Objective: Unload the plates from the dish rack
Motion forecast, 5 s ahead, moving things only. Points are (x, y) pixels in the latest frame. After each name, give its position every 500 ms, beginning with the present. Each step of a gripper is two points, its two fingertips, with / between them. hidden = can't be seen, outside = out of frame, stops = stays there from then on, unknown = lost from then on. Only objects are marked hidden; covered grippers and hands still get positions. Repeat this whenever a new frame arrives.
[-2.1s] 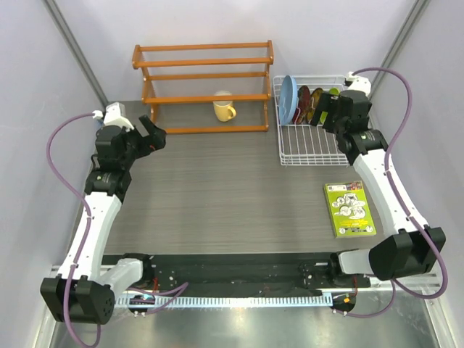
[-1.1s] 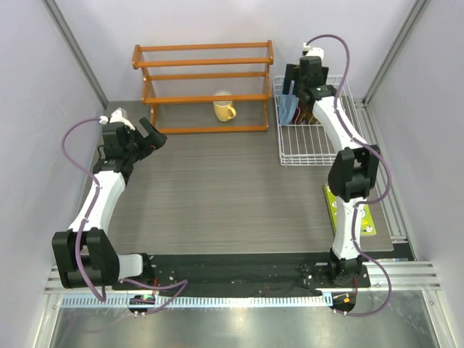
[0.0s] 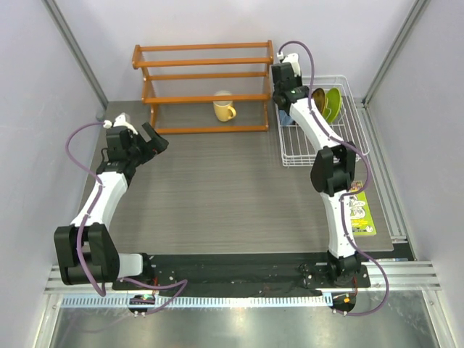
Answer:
blue plate: (288, 101) (290, 92) (272, 99) (238, 148) (224, 161) (219, 166) (206, 176) (199, 185) stops
robot's left gripper: (148, 154)/(167, 142) (146, 156)/(165, 144) (166, 139)/(179, 128) (193, 152)/(202, 145) (201, 155)/(205, 152) (199, 164)/(199, 163) (182, 176)/(182, 175) (162, 190)/(183, 181) (156, 172)/(178, 163) (159, 171)/(181, 163) (159, 170)/(181, 161)
robot's right gripper: (299, 93)/(299, 93) (304, 88)/(305, 88) (304, 94)/(305, 94) (264, 149)/(265, 149) (250, 153)/(250, 153) (245, 151)/(256, 151) (259, 151)/(277, 151) (297, 132)/(318, 134) (304, 107)/(320, 107) (307, 101)/(308, 101) (309, 101)/(311, 100)

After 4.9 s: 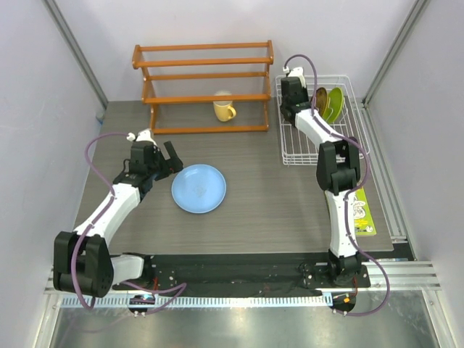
blue plate: (199, 189) (199, 189) (199, 189) (199, 189) (199, 189) (199, 189) (186, 189) stops
red floral plate: hidden hidden (268, 135) (231, 164) (226, 166) (225, 172) (223, 181) (224, 182) (224, 182) (224, 182) (228, 184)
robot's left gripper: (159, 171)/(181, 162) (165, 165)/(186, 157) (193, 163)/(208, 157) (205, 165)/(218, 161) (211, 162)/(212, 161) (207, 166)/(209, 166) (190, 169)/(190, 169) (193, 174)/(194, 174) (200, 174)/(204, 172) (204, 178)/(207, 177) (212, 180)/(212, 180)
robot's right gripper: (307, 102)/(309, 102) (328, 83)/(332, 84) (271, 157)/(273, 157) (240, 165)/(241, 165) (235, 166)/(237, 166) (237, 159)/(248, 161) (270, 145)/(283, 148) (258, 167)/(270, 169) (252, 178)/(263, 181) stops

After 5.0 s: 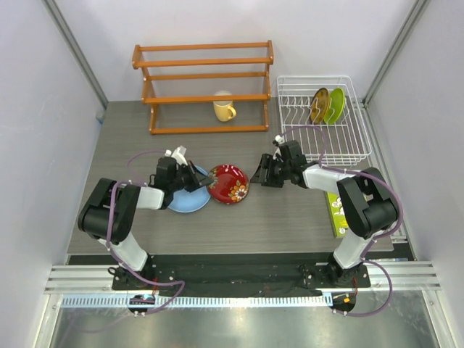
red floral plate: (228, 184) (226, 180) (196, 170) (189, 184) (189, 188) stops
yellow patterned plate: (320, 106) (320, 106) (320, 106) (320, 106) (320, 106) (320, 106) (320, 106) (320, 106) (320, 106) (318, 102) (313, 84)
robot's left gripper: (212, 180)/(212, 180) (210, 175)/(210, 175) (179, 169)/(179, 169) (172, 183)/(173, 183) (167, 189)/(177, 183) (161, 184)/(180, 174) (164, 152)/(182, 145) (164, 154)/(182, 145) (165, 158)/(183, 149) (168, 160)/(183, 152) (169, 159)/(186, 152)
robot's right gripper: (251, 181)/(262, 184) (255, 180)/(266, 183) (259, 175)/(271, 177) (261, 173)/(273, 174) (267, 146)/(281, 147) (308, 102)/(327, 105) (317, 99)/(333, 100) (324, 98)/(335, 98) (328, 101)/(330, 101) (328, 101)/(329, 101) (333, 74)/(333, 74)

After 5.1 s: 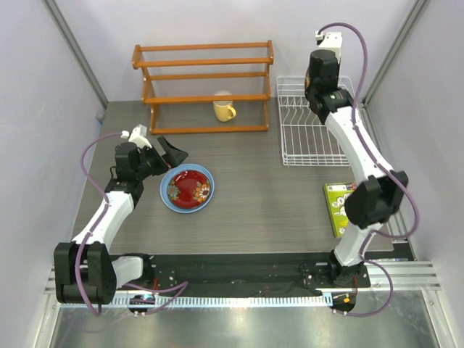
yellow patterned plate: (312, 83) (256, 142) (232, 158) (222, 161) (213, 167) (193, 178) (191, 184) (192, 189) stops
robot's left gripper: (170, 161)/(187, 153) (185, 160)/(198, 154) (202, 167)/(213, 163) (213, 164)/(213, 164) (195, 166)/(195, 166) (179, 181)/(180, 181) (174, 190)/(182, 186) (168, 196)/(182, 188) (171, 170)/(189, 162) (175, 162)/(193, 157) (176, 163)/(194, 157)
robot's right gripper: (329, 75)/(329, 75) (272, 139)/(272, 139) (249, 156)/(249, 156) (242, 160)/(242, 160) (243, 157)/(256, 159) (257, 154)/(269, 157) (268, 153)/(281, 156) (289, 128)/(307, 131) (334, 100)/(352, 105) (340, 102)/(344, 103) (339, 101)/(340, 101)

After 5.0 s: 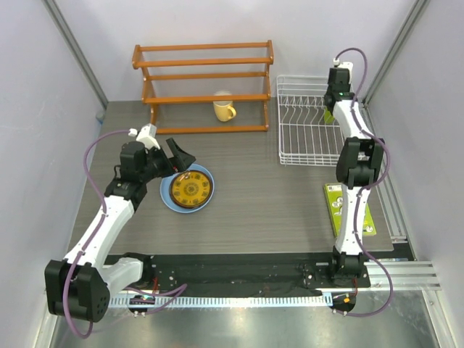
lime green plate: (334, 105) (336, 94) (317, 94) (260, 152) (239, 157) (243, 159) (236, 164) (230, 165) (227, 168) (205, 174) (190, 183)
robot's left gripper: (176, 163)/(194, 157) (173, 162)/(192, 157) (178, 163)/(195, 157) (192, 165)/(206, 160) (202, 166)/(215, 163) (197, 164)/(211, 160) (200, 164)/(213, 159) (212, 164)/(212, 164) (210, 164)/(210, 163) (188, 167)/(189, 167) (172, 182)/(172, 182)
robot's right gripper: (339, 101)/(340, 101) (348, 94)/(349, 93) (336, 91)/(337, 91) (274, 149)/(275, 149) (252, 155)/(253, 155) (255, 157)/(256, 157) (249, 162)/(250, 162) (242, 163)/(243, 163) (237, 160)/(246, 163) (243, 159)/(256, 161) (246, 162)/(258, 163)

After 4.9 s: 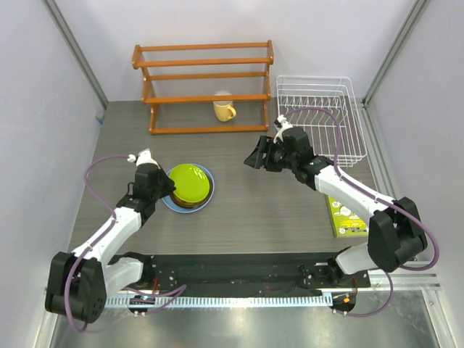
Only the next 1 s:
robot's left gripper: (172, 182)/(172, 181) (168, 188)/(179, 182) (153, 173)/(175, 164)
robot's right gripper: (246, 162)/(258, 163) (247, 161)/(260, 163) (276, 156)/(295, 157)

